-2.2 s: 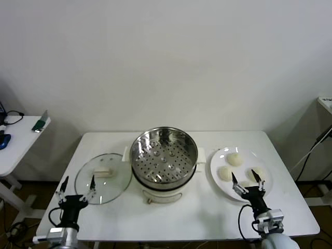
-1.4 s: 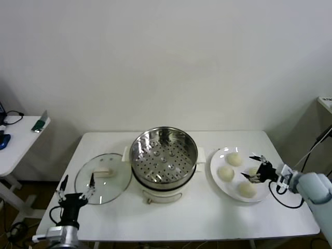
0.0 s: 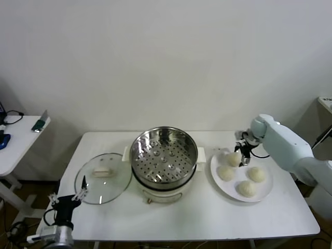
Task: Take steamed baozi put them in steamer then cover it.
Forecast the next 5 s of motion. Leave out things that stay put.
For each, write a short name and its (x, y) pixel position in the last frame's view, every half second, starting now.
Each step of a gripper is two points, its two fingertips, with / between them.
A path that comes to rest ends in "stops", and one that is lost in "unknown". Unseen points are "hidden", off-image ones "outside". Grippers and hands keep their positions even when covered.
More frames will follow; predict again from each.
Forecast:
white baozi: (235, 159) (234, 159) (233, 158) (228, 142) (199, 127) (175, 133) (163, 142) (163, 146) stops
robot's left gripper: (58, 179)/(83, 176) (57, 182)/(82, 177) (55, 183)/(80, 179) (52, 184)/(78, 179) (54, 186)/(80, 181) (53, 188)/(79, 183) (55, 188)/(80, 183) (56, 190)/(81, 185) (57, 188)/(82, 184) stops
robot's right gripper: (235, 153)/(239, 168) (235, 153)/(239, 167) (235, 152)/(239, 164) (224, 133)/(232, 144) (188, 121)/(202, 128) (161, 132)/(177, 134) (156, 144)/(172, 144) (156, 147)/(174, 146) (157, 137)/(176, 138) (193, 127)/(206, 142) (228, 146)/(235, 163)

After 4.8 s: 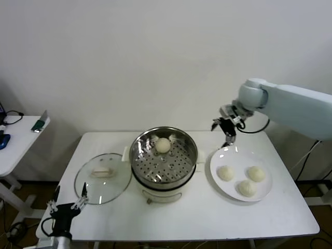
white baozi: (226, 173) (226, 173) (226, 173) (225, 173) (224, 164) (213, 139) (188, 129) (165, 144) (150, 157) (149, 162) (148, 162)
robot's left gripper: (58, 186)/(83, 182) (55, 189)/(81, 185) (54, 193)/(80, 189) (54, 194)/(80, 190) (53, 195)/(79, 190) (57, 194)/(82, 189) (59, 187)/(84, 183) (58, 187)/(83, 184) (57, 189)/(82, 185) (57, 189)/(83, 186) (59, 188)/(85, 185)
robot's right gripper: (219, 136)/(228, 153) (232, 159)/(239, 176) (229, 164)/(234, 181) (225, 166)/(229, 181) (225, 160)/(229, 174) (215, 126)/(217, 139) (178, 118)/(180, 132) (153, 138)/(156, 153) (150, 152)/(153, 167) (150, 152)/(153, 169) (177, 139)/(184, 157)

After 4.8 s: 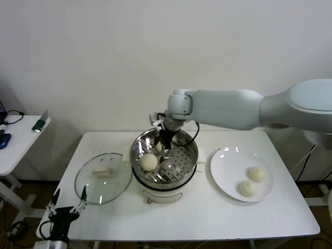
white baozi: (247, 189) (247, 189) (247, 189) (247, 189) (246, 185) (236, 169) (227, 152) (213, 141) (181, 151) (171, 163) (168, 173)
robot's left gripper: (58, 189)/(83, 186) (60, 187)/(86, 185) (58, 191)/(83, 188) (55, 196)/(81, 192) (55, 198)/(81, 195) (53, 199)/(80, 195) (54, 199)/(80, 195) (56, 200)/(82, 196) (55, 202)/(81, 199) (55, 205)/(81, 201) (53, 207)/(79, 203)
robot's right gripper: (161, 144)/(166, 161) (205, 142)/(212, 160) (239, 164)/(246, 183) (249, 178)/(257, 197) (246, 180)/(254, 198) (245, 182)/(251, 195) (235, 160)/(245, 173) (202, 135)/(218, 142) (169, 149)/(187, 151) (162, 171)/(179, 170) (159, 173)/(180, 171)

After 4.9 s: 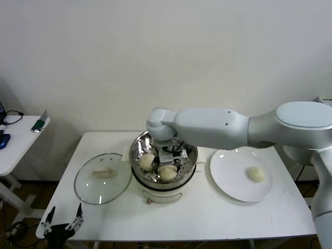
white baozi: (256, 174) (256, 174) (256, 174) (256, 174) (256, 174) (256, 174) (255, 172) (245, 164) (221, 153) (196, 141) (180, 140)
robot's left gripper: (53, 207)/(79, 202) (52, 206)/(79, 202) (56, 202)/(82, 199) (58, 199)/(84, 196) (59, 201)/(85, 198) (59, 203)/(84, 200) (59, 203)/(84, 200) (62, 199)/(88, 196) (71, 195)/(96, 194) (85, 194)/(108, 196) (86, 193)/(109, 195)
robot's right gripper: (160, 175)/(179, 172) (163, 158)/(184, 159) (198, 131)/(212, 145) (239, 148)/(247, 165) (256, 162)/(262, 179) (257, 166)/(263, 183) (256, 168)/(260, 182) (248, 152)/(251, 165) (219, 118)/(221, 131) (191, 119)/(193, 133) (181, 135)/(184, 149)

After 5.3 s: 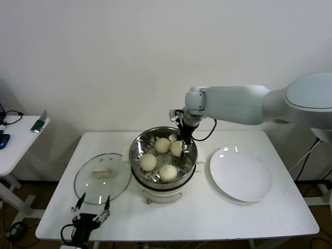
white baozi: (178, 148) (180, 155) stops
robot's left gripper: (84, 193)/(108, 195) (85, 193)/(108, 196) (84, 193)/(107, 195) (80, 191)/(104, 193) (78, 187)/(102, 189) (76, 183)/(100, 187) (77, 175)/(94, 186) (92, 167)/(100, 180) (97, 162)/(102, 175) (97, 157)/(101, 170) (100, 156)/(103, 165)
robot's right gripper: (180, 143)/(184, 157) (181, 147)/(185, 163) (182, 140)/(186, 156) (181, 116)/(182, 135) (192, 104)/(183, 122) (211, 109)/(195, 121) (233, 134)/(215, 140) (244, 155)/(226, 160) (247, 165)/(228, 169) (244, 169)/(225, 173) (240, 173)/(221, 177)

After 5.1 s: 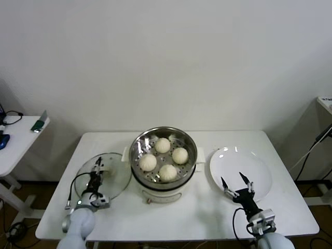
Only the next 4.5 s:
glass lid with white handle: (103, 178) (94, 175) (85, 173) (75, 162) (95, 151) (121, 149) (144, 151) (162, 152) (162, 154) (163, 155)
robot's left gripper: (100, 157)/(103, 165) (101, 162)/(101, 163) (88, 157)/(89, 158) (70, 143)/(71, 144) (88, 128)/(88, 129) (122, 127)/(122, 128) (147, 126)/(147, 127) (159, 130)/(159, 131) (163, 130)/(163, 132) (161, 133)/(161, 134)
robot's right gripper: (240, 173)/(221, 177) (240, 173)/(221, 177) (242, 170)/(223, 175) (243, 166)/(225, 170) (241, 160)/(224, 165) (241, 159)/(223, 163) (243, 159)/(226, 163) (243, 159)/(225, 163) stops

